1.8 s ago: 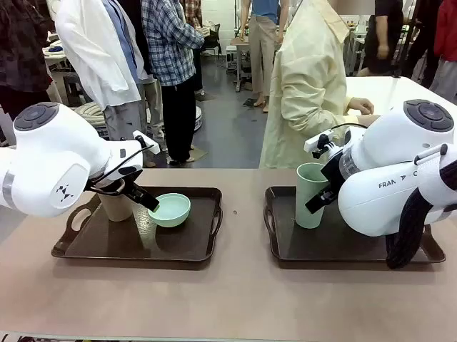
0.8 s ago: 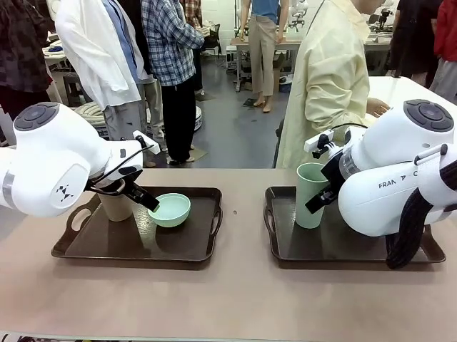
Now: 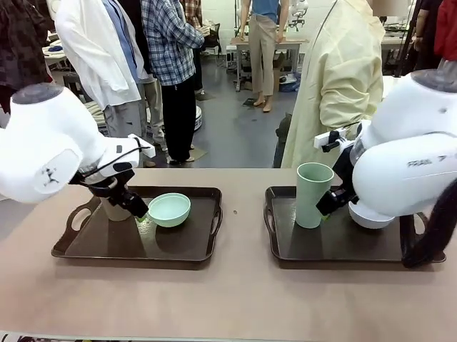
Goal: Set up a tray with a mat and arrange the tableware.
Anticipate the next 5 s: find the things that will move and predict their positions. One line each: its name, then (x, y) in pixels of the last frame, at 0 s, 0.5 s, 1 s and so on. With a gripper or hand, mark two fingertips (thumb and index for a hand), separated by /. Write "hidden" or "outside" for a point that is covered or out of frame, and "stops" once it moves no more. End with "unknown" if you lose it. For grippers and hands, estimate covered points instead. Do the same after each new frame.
blue cloth mat: hidden hidden hidden (402, 121) (384, 118) (373, 125) (336, 134) (329, 144) (321, 154) (326, 157) (327, 157)
hand on the left: outside outside outside (419, 123)/(422, 129) (388, 113)/(390, 122) (365, 118)/(363, 129) (324, 123)/(321, 136) (312, 131)/(306, 143) (301, 138)/(292, 150) (306, 142)/(296, 154) (307, 141)/(298, 154)
hand on the right: outside outside outside (394, 109)/(403, 110) (379, 105)/(388, 106) (378, 113)/(385, 115) (345, 121)/(353, 122) (344, 132)/(353, 136) (343, 143)/(353, 150) (350, 147)/(359, 155) (351, 147)/(360, 156)
robot's left gripper: (141, 219)/(117, 203) (118, 206)/(88, 195) (104, 182)/(76, 181) (55, 161)/(44, 178) (22, 163)/(16, 188) (35, 165)/(26, 191) (30, 166)/(22, 192) stops
robot's right gripper: (351, 202)/(323, 217) (399, 212)/(361, 226) (410, 203)/(373, 203) outside/(444, 170) outside stops

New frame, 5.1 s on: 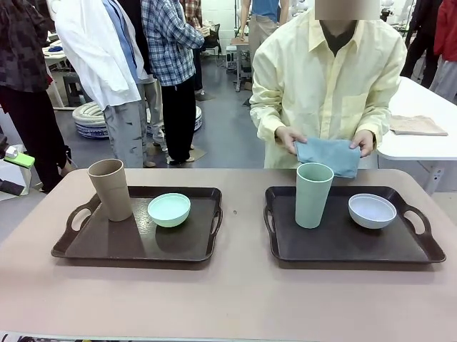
blue cloth mat: (327, 157) (321, 155) (308, 132) (308, 125) (309, 127) (317, 131) (312, 136) (307, 140) (303, 137) (301, 134) (294, 124)
hand on the left: (306, 140)/(297, 153) (300, 140)/(293, 150) (311, 111)/(303, 116) (320, 102)/(310, 106) (316, 102)/(307, 106) (313, 95)/(311, 104) (310, 98)/(306, 107) (308, 102)/(303, 110) (293, 99)/(291, 106) (272, 89)/(272, 96) (268, 65)/(268, 72)
hand on the right: (351, 147)/(361, 155) (344, 145)/(353, 154) (332, 145)/(331, 152) (329, 115)/(329, 130) (320, 99)/(318, 107) (327, 97)/(321, 106) (322, 101)/(315, 110) (320, 105)/(313, 113) (328, 108)/(323, 116) (340, 118)/(342, 127) (336, 133)/(339, 141)
robot's left gripper: (31, 166)/(22, 192) (31, 166)/(22, 192) (59, 149)/(44, 164) (116, 155)/(102, 145) (194, 164)/(178, 141) (193, 162)/(178, 140) (228, 138)/(216, 117) (263, 168)/(266, 149) (264, 185)/(265, 163) (277, 197)/(273, 172) (276, 197)/(271, 174)
robot's right gripper: outside outside outside outside outside/(423, 174) outside/(421, 171) (453, 174)/(407, 168) (427, 180)/(389, 179) (426, 187)/(389, 186) (426, 191)/(389, 191) (426, 192)/(389, 191)

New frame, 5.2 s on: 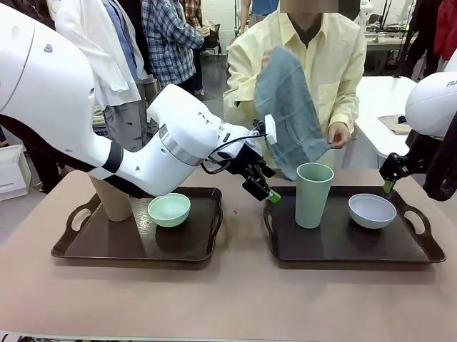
tall green cup: (313, 195) (313, 195) (313, 195) (317, 196) (321, 197) (323, 197) (324, 197) (324, 196) (325, 196) (334, 171) (340, 149)
lavender bowl: (372, 211) (372, 211) (372, 211) (372, 211) (372, 211) (372, 211) (372, 211) (371, 211) (368, 211) (380, 185) (396, 164)
blue cloth mat: (291, 118) (303, 110) (303, 118) (312, 122) (321, 125) (328, 126) (321, 130) (318, 131) (314, 130) (312, 122) (320, 134)
hand on the left: (271, 52)/(270, 59) (309, 43)/(312, 49) (313, 52)/(316, 61) (309, 60)/(311, 69) (305, 69)/(307, 76) (318, 79)/(322, 87) (315, 82)/(322, 92) (306, 85)/(312, 95) (291, 90)/(296, 98) (263, 77)/(268, 86) (263, 93)/(269, 104)
hand on the right: (330, 140)/(332, 145) (330, 90)/(329, 99) (314, 70)/(317, 78) (320, 68)/(324, 76) (326, 67)/(330, 74) (330, 73)/(333, 80) (326, 79)/(325, 86) (331, 84)/(332, 90) (344, 88)/(345, 95) (376, 79)/(373, 87) outside
robot's left gripper: (277, 199)/(273, 175) (284, 194)/(279, 172) (294, 205)/(289, 184) (306, 210)/(301, 189) (317, 211)/(314, 189) (325, 210)/(321, 188) (328, 207)/(326, 198) (327, 209)/(324, 192) (328, 208)/(324, 191) (335, 195)/(330, 177) (353, 140)/(345, 120)
robot's right gripper: (424, 191)/(387, 190) (410, 199)/(375, 200) (408, 205)/(373, 206) (405, 207)/(371, 207) (401, 209)/(368, 208) (401, 209)/(368, 208) (390, 211)/(378, 211) (386, 212)/(386, 212) (387, 211)/(386, 211) (393, 193)/(391, 193) (439, 139)/(438, 139)

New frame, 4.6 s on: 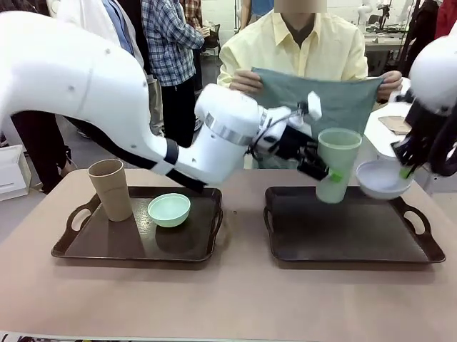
tall green cup: (336, 165) (341, 145) (345, 126) (347, 118) (348, 118) (348, 118) (348, 118) (348, 118) (347, 118) (346, 124) (337, 153)
lavender bowl: (383, 179) (400, 160) (416, 142) (422, 134) (422, 134) (422, 134) (422, 134) (422, 134) (422, 135) (420, 141) (402, 169)
blue cloth mat: (312, 120) (322, 137) (333, 155) (343, 181) (353, 214) (357, 236) stops
hand on the left: (257, 74)/(262, 83) (264, 98)/(271, 109) (271, 122)/(279, 134) (278, 163)/(285, 176) (283, 219)/(287, 234) (273, 217)/(274, 231) (269, 188)/(266, 193) (271, 179)/(265, 182) (266, 173)/(260, 176) (260, 166)/(253, 170) outside
hand on the right: (383, 76)/(379, 85) outside outside outside (455, 219)/(456, 227) (441, 218)/(445, 234) (405, 189)/(413, 200) (384, 182)/(395, 185) (366, 175)/(375, 177) (344, 166)/(351, 168) outside
robot's left gripper: (339, 184)/(334, 165) (355, 134)/(347, 113) (352, 133)/(341, 112) (353, 134)/(343, 113) (353, 133)/(343, 112) (353, 133)/(343, 112) (353, 133)/(343, 112) (353, 133)/(343, 112) (353, 133)/(343, 112) (352, 136)/(343, 115) (341, 170)/(335, 150)
robot's right gripper: (401, 181)/(399, 181) (445, 133)/(443, 133) (447, 134)/(445, 134) (448, 131)/(446, 131) (448, 131)/(446, 131) (448, 131)/(446, 131) (448, 131)/(446, 131) (448, 131)/(446, 131) (448, 131)/(446, 131) (448, 134)/(446, 135) (423, 169)/(421, 169)

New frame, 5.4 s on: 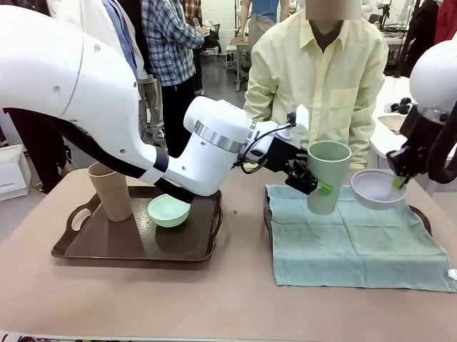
tall green cup: (327, 177) (323, 187) (322, 191) (320, 192) (319, 193) (321, 197) stops
lavender bowl: (378, 189) (371, 202) (368, 207) (366, 211) (361, 217) stops
hand on the left: outside outside outside outside outside (366, 135)/(369, 141) outside outside outside (431, 125)/(434, 131) (425, 120)/(428, 128)
hand on the right: outside outside outside outside (328, 152)/(331, 155) (352, 122)/(360, 119) (370, 110)/(377, 108) (383, 108)/(389, 107) outside outside (401, 98)/(408, 99)
robot's left gripper: (331, 190)/(327, 170) (325, 205)/(324, 183) (324, 206)/(323, 184) (319, 209)/(318, 188) (321, 208)/(321, 187) (323, 211)/(322, 191) (321, 213)/(320, 192) (317, 213)/(315, 193) (289, 223)/(285, 204) (239, 205)/(227, 186) (203, 177)/(175, 160)
robot's right gripper: (400, 185)/(398, 186) (390, 204)/(388, 204) (388, 205)/(386, 205) (387, 211)/(385, 211) (379, 216)/(378, 216) (378, 216)/(377, 216) (382, 215)/(374, 215) (402, 204)/(374, 205) (421, 197)/(393, 198) (438, 179)/(408, 183) (441, 168)/(409, 173)

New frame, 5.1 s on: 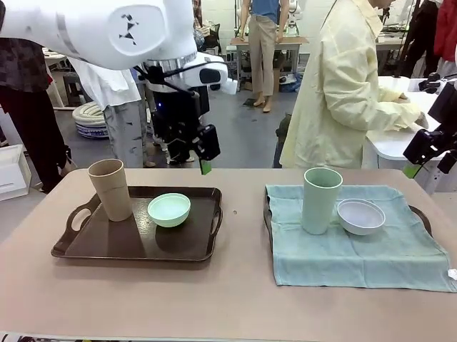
pinkish beige cloth mat: (410, 120) (393, 111) (376, 114) (340, 118) (296, 119) (252, 120) (227, 123) (206, 125) (186, 128) (183, 134) (180, 140)
hand on the left: (424, 118)/(427, 127) (397, 110)/(399, 121) (370, 106)/(369, 115) (327, 108)/(325, 116) (283, 107)/(279, 113) (239, 106)/(233, 110) (214, 110)/(207, 113) (192, 113)/(185, 116) (170, 116)/(164, 120) (165, 121)/(158, 125) (159, 125)/(152, 129)
hand on the right: (401, 98)/(408, 99) (386, 96)/(393, 96) (375, 101)/(383, 100) (345, 106)/(353, 108) (305, 109)/(310, 116) (265, 113)/(268, 124) (239, 114)/(243, 127) (218, 115)/(222, 127) (197, 116)/(201, 128) (196, 123)/(202, 135) (196, 129)/(203, 140)
robot's left gripper: (206, 172)/(176, 157) (207, 174)/(178, 159) (207, 174)/(178, 159) (203, 173)/(173, 159) (137, 163)/(103, 171) (93, 133)/(72, 161) (50, 129)/(41, 163) (24, 142)/(20, 175) (21, 149)/(16, 182) stops
robot's right gripper: (441, 171)/(408, 175) (441, 169)/(409, 173) (441, 169)/(409, 173) (446, 170)/(413, 175) outside outside outside outside outside stops

